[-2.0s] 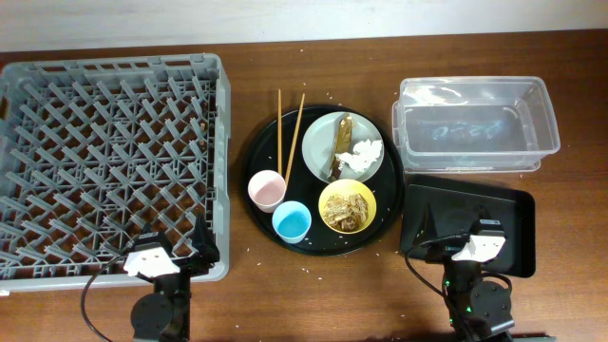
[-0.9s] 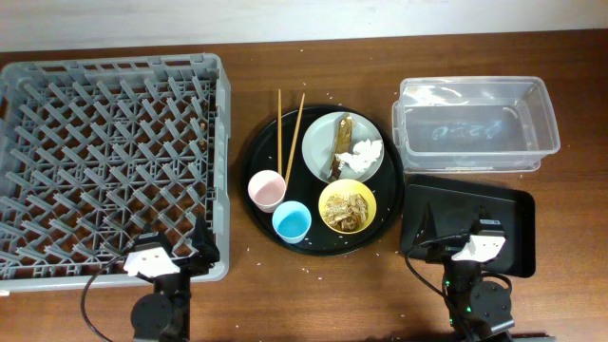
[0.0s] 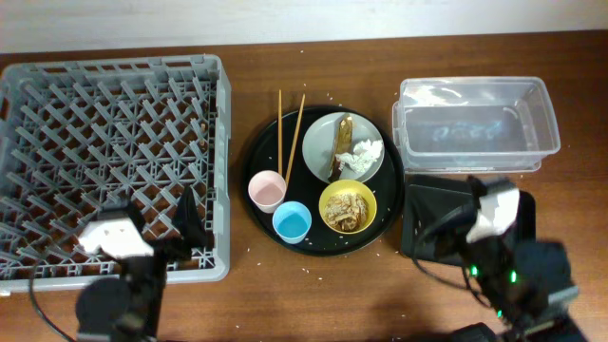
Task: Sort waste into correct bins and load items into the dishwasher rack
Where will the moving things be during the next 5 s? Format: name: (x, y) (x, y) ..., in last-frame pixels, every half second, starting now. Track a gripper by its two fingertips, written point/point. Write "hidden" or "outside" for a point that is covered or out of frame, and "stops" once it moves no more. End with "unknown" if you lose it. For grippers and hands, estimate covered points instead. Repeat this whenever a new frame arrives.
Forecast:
crumpled white tissue: (361, 156) (361, 156) hidden hidden hidden (467, 138) (465, 139) hidden (460, 142) stops
gold and brown wrapper: (340, 146) (340, 146) (340, 146) (340, 146) (338, 146) (339, 147) (347, 151) (379, 123) hidden (452, 118) (452, 118)
yellow bowl: (347, 206) (347, 206) (347, 206) (347, 206) (347, 206) (347, 206) (347, 206) (347, 206) (347, 206) (347, 206) (360, 200)
food scraps: (346, 212) (346, 212) (346, 212) (346, 212) (346, 212) (346, 212) (346, 212) (346, 212) (346, 212) (346, 212) (360, 206)
robot's left gripper: (129, 195)/(187, 187) (161, 166)/(215, 159) stops
robot's right gripper: (411, 192)/(464, 177) (348, 162)/(384, 154) (353, 155)/(367, 153) (447, 97)/(473, 104) (337, 148)/(357, 152) (334, 153)/(348, 157) (336, 147)/(359, 150) (387, 119)/(387, 119) (368, 117)/(388, 120) (320, 217)/(334, 208) (344, 212)/(351, 210)

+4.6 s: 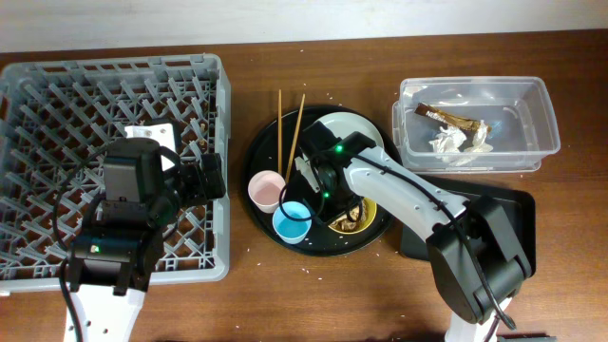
yellow bowl: (347, 206) (364, 198) (393, 192) (441, 186) (457, 180) (433, 187) (375, 208) (346, 225) (346, 221) stops
food scraps: (346, 212) (363, 204) (395, 199) (450, 210) (467, 226) stops
blue cup: (292, 221) (295, 224) (296, 225) (292, 223) (292, 223) (292, 223) (292, 223) (295, 219) (304, 209) (288, 195) (241, 188)
robot's left gripper: (164, 166)/(217, 159) (164, 166)/(217, 159) (164, 166)/(217, 159) (165, 168)/(217, 160) (165, 168)/(217, 160) (164, 168)/(217, 160) (165, 168)/(217, 160) (169, 172)/(221, 164) (195, 179)/(241, 169) (262, 161)/(266, 186) (276, 171)/(279, 187)
robot's right gripper: (317, 221)/(330, 212) (350, 206)/(351, 206) (350, 201)/(350, 201) (444, 186)/(444, 186) (463, 175)/(463, 175) (450, 181)/(450, 181) (367, 211)/(367, 211) (305, 209)/(324, 202) (315, 228)/(316, 228) (294, 180)/(294, 180) (292, 176)/(295, 147)

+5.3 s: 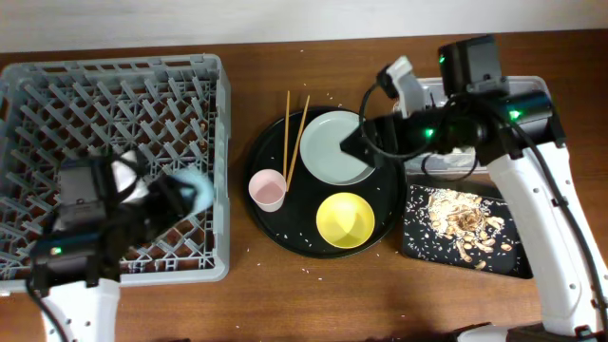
blue cup: (190, 191) (74, 252) (84, 252) (87, 252) (86, 251) (86, 251) (87, 252) hidden hidden hidden hidden
pink cup: (268, 190) (268, 190) (268, 190) (284, 181) (297, 183) (243, 198) (153, 217) (142, 249) (158, 301) (190, 314) (226, 294)
robot's left gripper: (181, 205)/(204, 188) (59, 271)/(71, 238) (75, 246)/(97, 197) (140, 194)/(189, 174) (248, 159)/(252, 157) (302, 190)/(304, 196) (153, 220)/(181, 201) (121, 267)/(147, 244) (118, 261)/(157, 223) (111, 258)/(154, 220) (109, 256)/(152, 218)
robot's right gripper: (342, 146)/(372, 137) (344, 160)/(382, 148) (313, 175)/(346, 160) (289, 200)/(290, 200) (308, 167)/(308, 167) (298, 190)/(301, 163) (343, 177)/(366, 163) (331, 189)/(358, 170) (331, 190)/(358, 171) (316, 210)/(338, 193) (280, 258)/(304, 251)

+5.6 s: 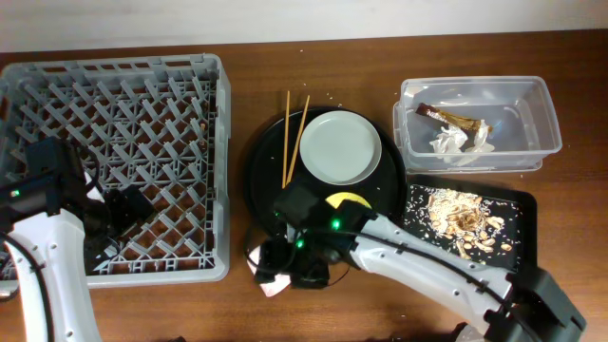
pink cup: (270, 271) (262, 266) (255, 260) (297, 231) (302, 211) (299, 210) (299, 210) (288, 174) (272, 177) (196, 212) (121, 247)
robot's left gripper: (109, 255)/(152, 218) (110, 256)/(152, 219) (110, 256)/(152, 219) (116, 251)/(157, 214) (170, 204)/(209, 190) (189, 190)/(227, 182) (206, 183)/(237, 174) (270, 175)/(266, 176) (277, 179)/(275, 189) (265, 184)/(276, 186) (108, 260)/(132, 236)
robot's right gripper: (256, 279)/(290, 285) (263, 274)/(268, 276) (258, 257)/(265, 259) (286, 230)/(286, 230) (282, 205)/(307, 193) (315, 201)/(328, 198) (317, 209)/(317, 209) (305, 160)/(305, 160) (295, 164)/(295, 163) (309, 149)/(332, 133) (324, 150)/(355, 142)

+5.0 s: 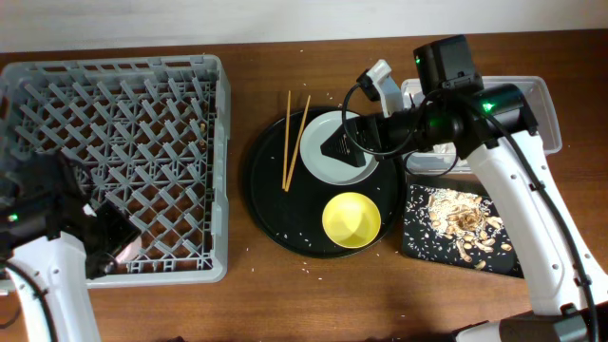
pink cup: (121, 247) (125, 250) (129, 252) (131, 254) (131, 254) (131, 254) (131, 254) (131, 254) (131, 254) hidden (131, 254)
wooden chopstick: (286, 140) (286, 140) (286, 140) (286, 140) (286, 140) (286, 140) (286, 140) (286, 140) (257, 131) (203, 148) (207, 155)
robot's left gripper: (108, 260)/(132, 236) (117, 277)/(152, 241) (173, 167)/(226, 169) (175, 167)/(228, 170) (174, 166)/(228, 170) (175, 166)/(228, 170) (280, 139)/(312, 146) (279, 134)/(293, 136) (260, 134)/(260, 134) (198, 155)/(212, 154) (288, 158)/(307, 164)
robot's right gripper: (324, 150)/(355, 142) (325, 154)/(357, 146) (318, 179)/(357, 172) (396, 181)/(455, 158) (445, 207)/(500, 208) (429, 206)/(480, 205) stops

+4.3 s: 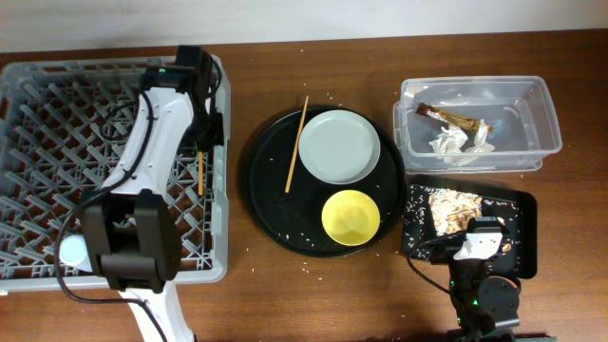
wooden chopstick: (297, 143) (297, 143) (293, 142) (291, 141) (290, 143) (289, 145) (297, 147) (307, 149) (303, 148) (220, 132) (202, 142)
pale grey plate: (339, 146) (338, 148) (335, 157) (333, 153) (333, 145) (333, 145) (339, 147) (348, 153) stops
robot's left gripper: (200, 148)/(203, 148) (264, 135)/(285, 139) (292, 170)/(305, 173) (286, 133)/(305, 136) (282, 141)/(304, 144) (280, 123)/(292, 124) (281, 149)/(294, 150) (279, 143)/(296, 145) (293, 172)/(307, 175) (219, 138)/(219, 138) (174, 146)/(225, 142)

